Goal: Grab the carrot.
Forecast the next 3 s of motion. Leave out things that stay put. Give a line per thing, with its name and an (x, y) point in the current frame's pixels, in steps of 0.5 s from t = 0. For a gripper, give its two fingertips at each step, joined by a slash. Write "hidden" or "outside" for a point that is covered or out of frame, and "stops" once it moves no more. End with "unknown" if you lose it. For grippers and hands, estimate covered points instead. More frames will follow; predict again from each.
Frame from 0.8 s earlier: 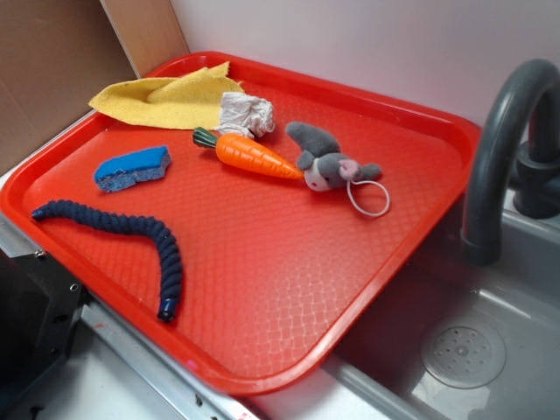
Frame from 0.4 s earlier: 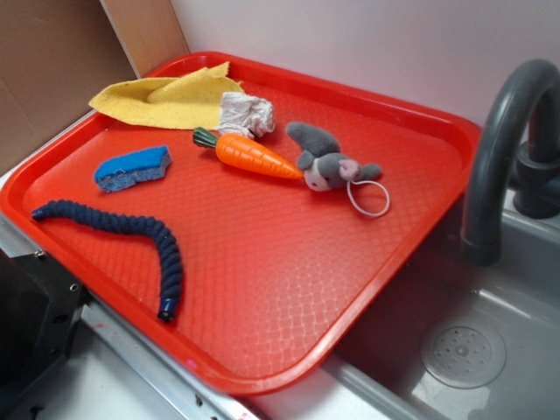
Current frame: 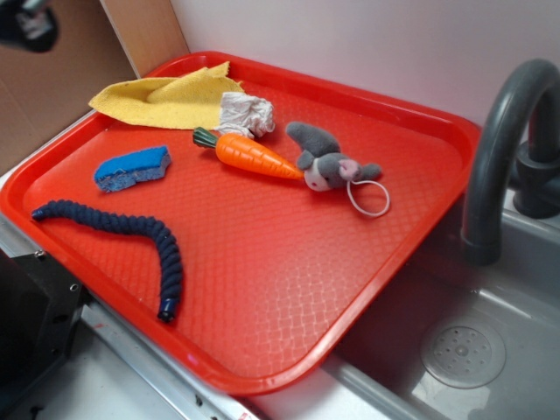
orange toy carrot: (247, 155) (247, 155) (247, 155) (247, 155) (248, 155) (251, 154) (258, 152)
robot's right gripper: outside/(22, 49) (42, 68)/(122, 52) (114, 89)/(182, 56) (168, 116)/(225, 82) (199, 164)/(256, 134) (221, 182)/(274, 155) (219, 177)/(260, 156)

